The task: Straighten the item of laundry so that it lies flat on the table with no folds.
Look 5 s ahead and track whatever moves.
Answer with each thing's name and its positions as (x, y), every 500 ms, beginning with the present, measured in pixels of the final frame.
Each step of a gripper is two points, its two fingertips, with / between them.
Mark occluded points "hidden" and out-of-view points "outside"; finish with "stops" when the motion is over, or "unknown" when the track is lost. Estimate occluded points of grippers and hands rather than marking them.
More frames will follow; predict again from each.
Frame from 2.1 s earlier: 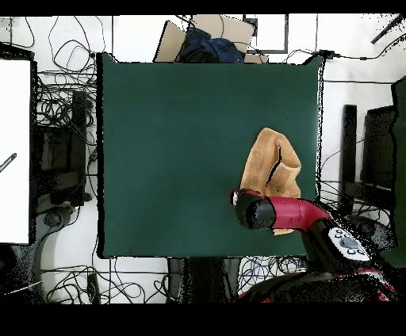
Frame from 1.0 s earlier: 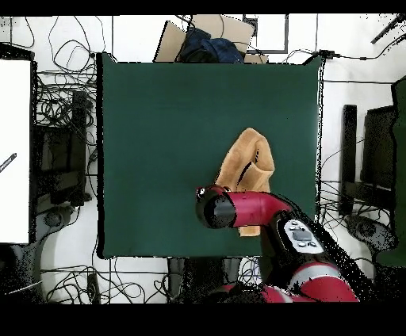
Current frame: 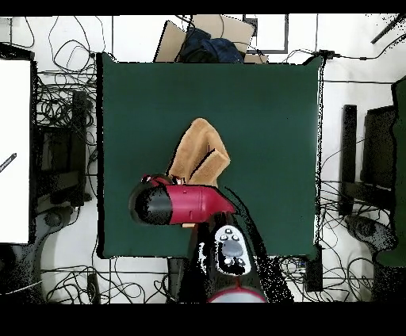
tan towel: (194, 172) (185, 168) (178, 167) (170, 169) (166, 170) stops
gripper: (167, 178)/(167, 178) (159, 179)/(159, 179) (170, 159)/(184, 162) (171, 165)/(184, 168) (164, 172)/(177, 174) (168, 176)/(180, 178) (175, 178)/(187, 181) (175, 176)/(187, 179) (175, 176)/(187, 179) (175, 178)/(186, 181) (180, 178)/(191, 181)

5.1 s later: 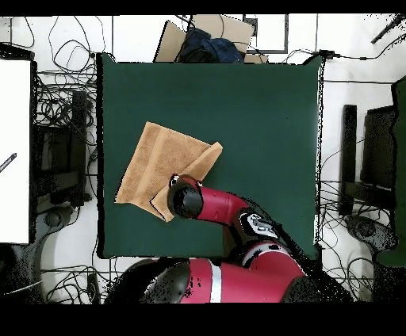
gripper: (181, 178)/(192, 181) (182, 178)/(193, 180) (185, 178)/(191, 179) (188, 179)/(188, 179) (194, 177)/(194, 177) (208, 173)/(208, 173) (193, 176)/(204, 178) (185, 178)/(197, 179) (186, 176)/(198, 178) (187, 174)/(198, 176) (193, 174)/(196, 175)

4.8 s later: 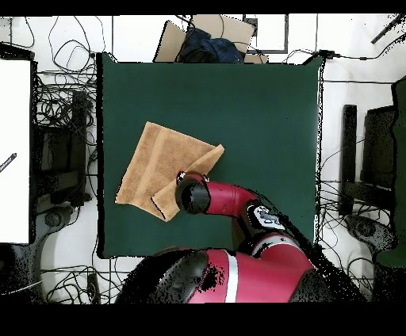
tan towel: (166, 170) (167, 170) (167, 169) (169, 168) (169, 168) (168, 169) (175, 170) (188, 170) (193, 169) stops
gripper: (191, 175)/(197, 175) (194, 175)/(194, 175) (194, 175)/(195, 175) (201, 173)/(202, 173) (196, 171)/(196, 171) (195, 173)/(196, 173) (208, 180)/(208, 180) (223, 171)/(224, 171) (228, 165)/(239, 167) (230, 164)/(241, 165) (221, 165)/(233, 166)

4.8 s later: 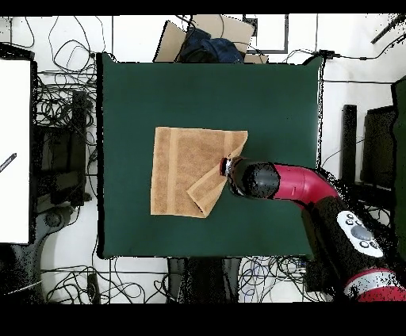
gripper: (226, 164)/(238, 165) (214, 168)/(227, 168) (216, 192)/(228, 192) (228, 219)/(240, 218) (215, 233)/(226, 233) (217, 238)/(228, 237) (221, 249)/(233, 249) (223, 249)/(236, 249) (220, 243)/(232, 243) (216, 236)/(229, 236) (215, 233)/(227, 233)

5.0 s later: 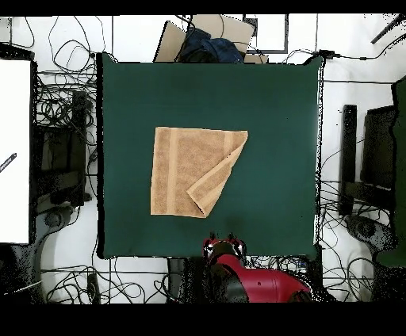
gripper: (213, 233)/(226, 232) (209, 229)/(221, 228) (205, 222)/(217, 222) (202, 220)/(215, 220) (197, 215)/(210, 215) (196, 201)/(209, 201) (195, 197)/(207, 197) (189, 198)/(201, 198) (186, 201)/(198, 200) stops

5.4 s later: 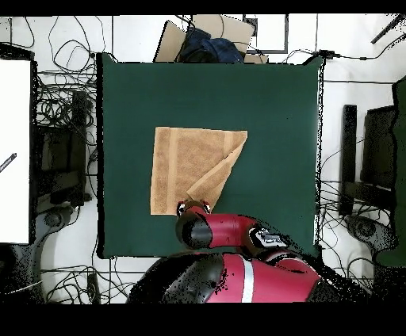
gripper: (188, 201)/(199, 201) (195, 198)/(195, 198) (194, 193)/(194, 193) (188, 191)/(199, 191) (188, 190)/(200, 190) (190, 191)/(201, 191) (193, 191)/(199, 191) (197, 191)/(197, 191) (191, 190)/(202, 190) (191, 190)/(202, 190) (195, 190)/(202, 189)

